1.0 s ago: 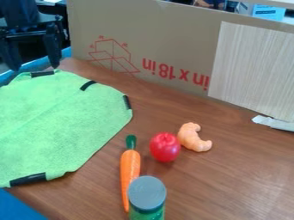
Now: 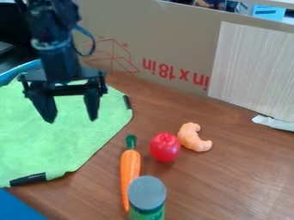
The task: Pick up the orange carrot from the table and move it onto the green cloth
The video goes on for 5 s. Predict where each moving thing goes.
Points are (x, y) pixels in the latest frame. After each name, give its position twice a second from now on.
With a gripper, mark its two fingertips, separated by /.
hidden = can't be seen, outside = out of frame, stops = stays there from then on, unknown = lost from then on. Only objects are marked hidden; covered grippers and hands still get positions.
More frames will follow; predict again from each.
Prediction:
orange toy carrot: (130, 170) (130, 170) (130, 170) (131, 169) (131, 160) (132, 152) (128, 137) (119, 112) (106, 95) (98, 91) (96, 102)
green can with gray lid: (147, 202) (147, 202) (147, 202) (147, 202) (150, 203) (152, 204) stops
black robot gripper: (51, 122)/(93, 120) (74, 156)/(116, 152) (93, 173)/(136, 169) (103, 177)/(143, 174) (109, 170)/(144, 166) (116, 162)/(145, 159) (117, 148)/(141, 145) (110, 124)/(132, 120) (98, 106)/(118, 102) (89, 101)/(109, 97) (87, 111)/(106, 108)

